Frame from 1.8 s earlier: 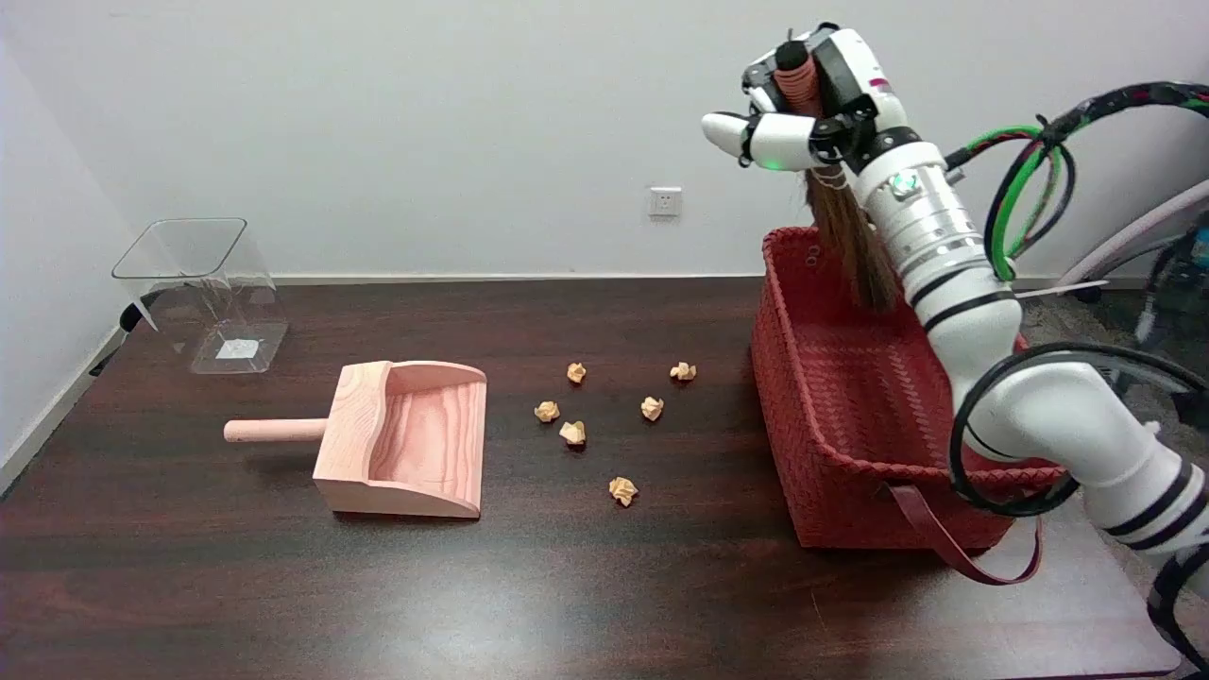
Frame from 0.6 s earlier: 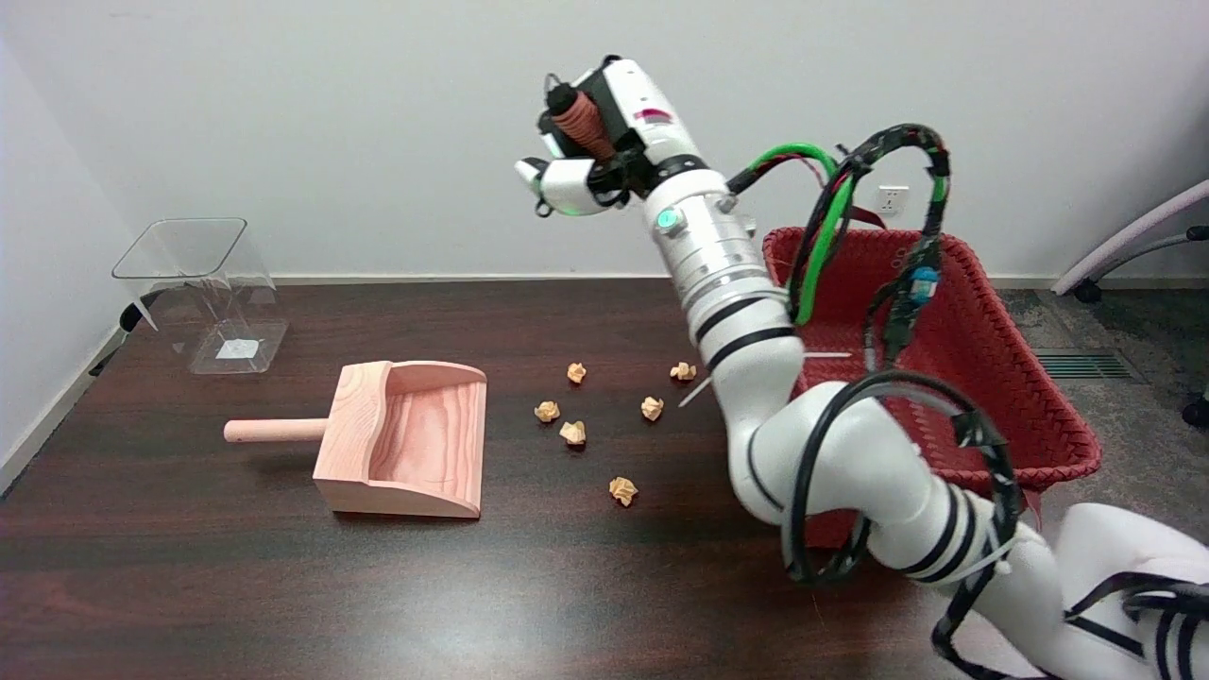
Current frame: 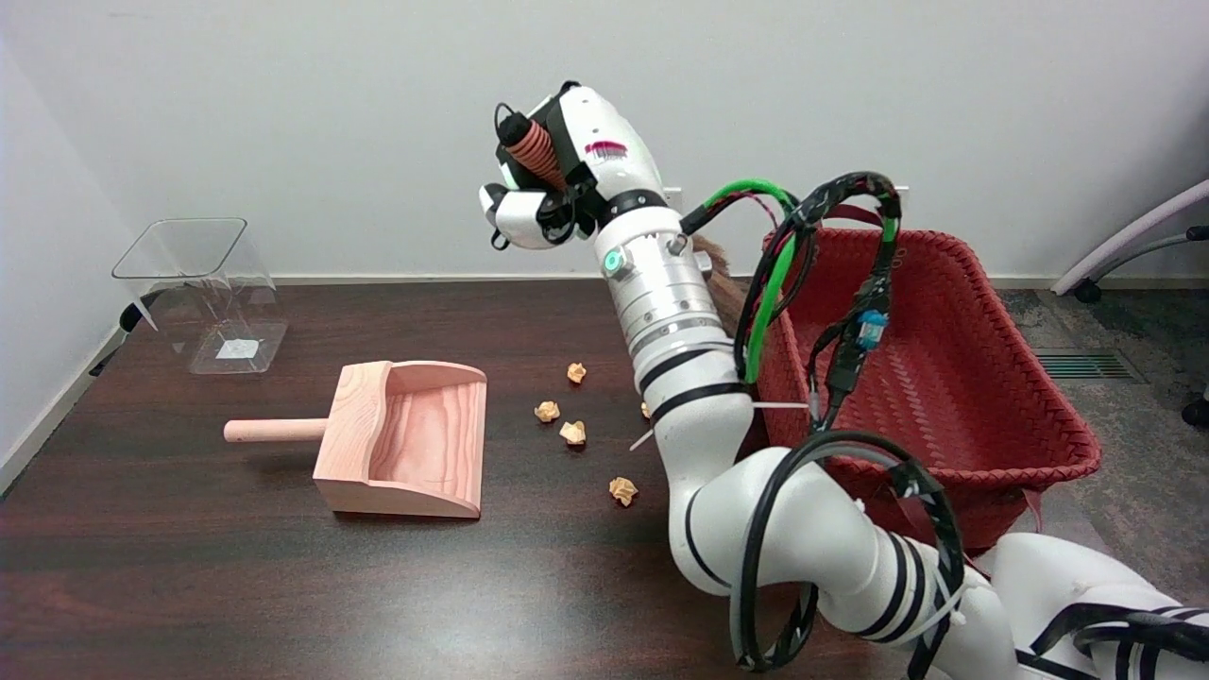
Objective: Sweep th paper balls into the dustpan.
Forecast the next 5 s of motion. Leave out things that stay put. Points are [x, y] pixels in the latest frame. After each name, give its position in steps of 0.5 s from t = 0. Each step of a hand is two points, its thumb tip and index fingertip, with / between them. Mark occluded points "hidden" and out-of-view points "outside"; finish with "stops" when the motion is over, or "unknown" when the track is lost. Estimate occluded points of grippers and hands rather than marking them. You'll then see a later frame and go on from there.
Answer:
brown hand broom: [629, 238] [638, 271] [659, 301] [692, 322] [703, 338] [684, 352] [645, 362] [593, 371] [539, 373] [489, 368] [451, 365]
crumpled paper ball: [546, 410] [546, 410] [546, 410] [546, 410] [546, 410] [546, 410] [546, 410] [546, 410] [532, 414] [494, 425] [431, 440]
crumpled paper ball: [572, 433] [572, 433] [572, 433] [572, 433] [572, 433] [572, 433] [568, 435] [561, 438] [542, 446] [501, 457] [439, 464]
crumpled paper ball: hidden hidden hidden [682, 372] [678, 373] [669, 374] hidden hidden hidden [506, 402] hidden
crumpled paper ball: [622, 491] [622, 491] [622, 491] [622, 491] [622, 491] [622, 491] [611, 491] [594, 491] [557, 487] [502, 483] [467, 485]
white robot hand: [482, 193]/[506, 164] [501, 221]/[526, 196] [534, 243]/[561, 221] [586, 252]/[613, 232] [609, 259]/[633, 242] [592, 268]/[614, 251] [553, 278]/[574, 261] [498, 287]/[521, 270] [442, 289]/[468, 272] [388, 281]/[417, 264] [341, 277]/[375, 259]

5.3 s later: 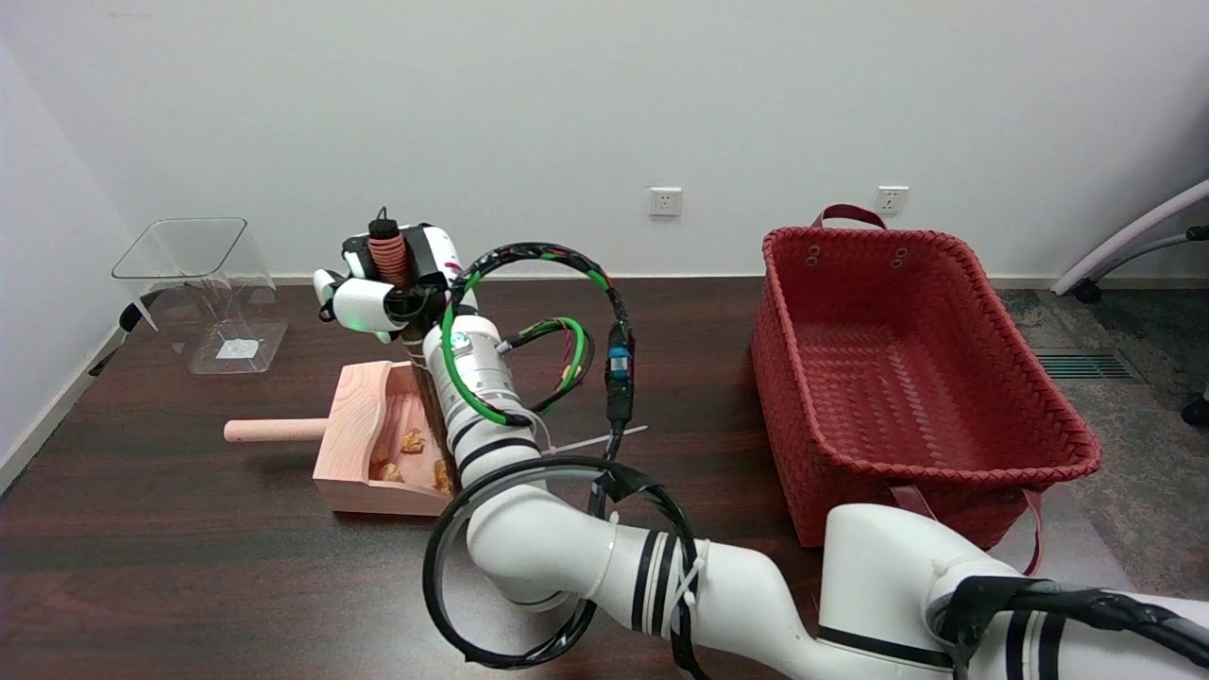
brown hand broom: [433, 363] [444, 340] [501, 287] [564, 260] [589, 287] [580, 330] [557, 363] [510, 379] [470, 383] [445, 373] [419, 363]
crumpled paper ball: [444, 468] [444, 468] [444, 468] [444, 468] [444, 468] [444, 468] [444, 468] [444, 468] [438, 469] [425, 469] [411, 470]
crumpled paper ball: [450, 485] [450, 485] [450, 485] [450, 485] [450, 485] [450, 485] [450, 485] [450, 485] [445, 485] [434, 484] [422, 482]
white robot hand: [317, 276]/[353, 257] [329, 261]/[363, 240] [386, 220]/[414, 198] [448, 196]/[471, 174] [477, 220]/[498, 200] [469, 261]/[490, 243] [445, 293]/[467, 275] [393, 310]/[419, 290] [345, 316]/[376, 294] [310, 308]/[342, 283] [276, 300]/[309, 273]

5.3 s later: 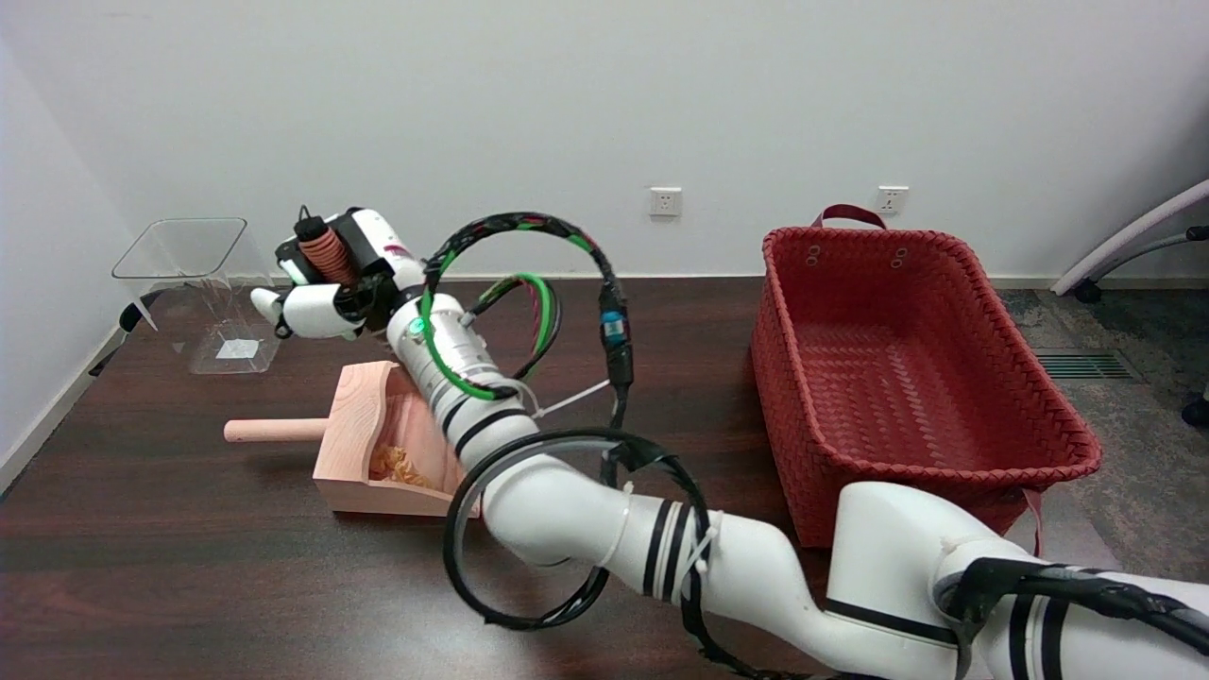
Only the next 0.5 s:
brown hand broom: [404, 357] [464, 292]
white robot hand: [255, 295]/[289, 266] [326, 240]/[355, 208]

